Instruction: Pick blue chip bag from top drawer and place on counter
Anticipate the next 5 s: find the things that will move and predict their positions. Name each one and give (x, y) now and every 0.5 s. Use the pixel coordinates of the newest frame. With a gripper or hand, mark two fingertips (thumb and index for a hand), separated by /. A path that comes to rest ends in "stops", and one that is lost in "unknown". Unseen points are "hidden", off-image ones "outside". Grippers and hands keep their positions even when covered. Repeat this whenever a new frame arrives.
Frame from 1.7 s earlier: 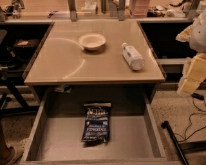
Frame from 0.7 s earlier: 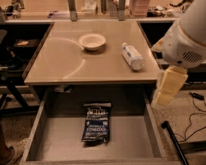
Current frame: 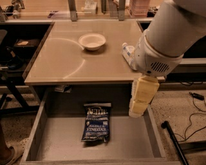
robot gripper: (135, 115)/(131, 57) (117, 119)/(119, 69) (104, 121)/(108, 78) (94, 124)/(99, 85) (91, 131)/(96, 94) (89, 137)/(94, 104) (91, 138)/(96, 106) (94, 137)/(98, 107) (94, 140)/(98, 109) (94, 141)/(98, 112) (94, 137)/(97, 117)
human hand: outside outside outside outside outside (2, 109)/(4, 118) (4, 107)/(7, 117) (6, 108)/(9, 118) (5, 111)/(8, 120) (2, 115)/(5, 120) outside

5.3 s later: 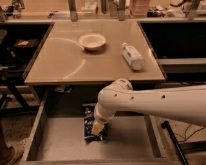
blue chip bag: (96, 122) (96, 121) (97, 120) (99, 114) (98, 109) (96, 102) (92, 92) (90, 78) (87, 69) (83, 65) (81, 65)
robot gripper: (94, 134)/(96, 121) (95, 131)/(96, 121) (96, 127)/(97, 117) (98, 121)/(99, 111) (98, 116)/(98, 104) (97, 110)/(97, 97) (94, 101)/(94, 86) (93, 85)/(92, 72) (89, 74)/(89, 63) (85, 69)/(86, 58) (82, 68)/(83, 58)

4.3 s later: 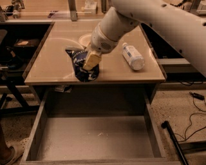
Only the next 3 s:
blue chip bag: (84, 65) (82, 65) (79, 65) (78, 64) stops
robot gripper: (86, 69)/(87, 58) (83, 68)/(84, 58) (80, 68)/(81, 58) (79, 67)/(79, 58) (79, 67)/(79, 58) (78, 68)/(79, 56) (78, 70)/(79, 52)

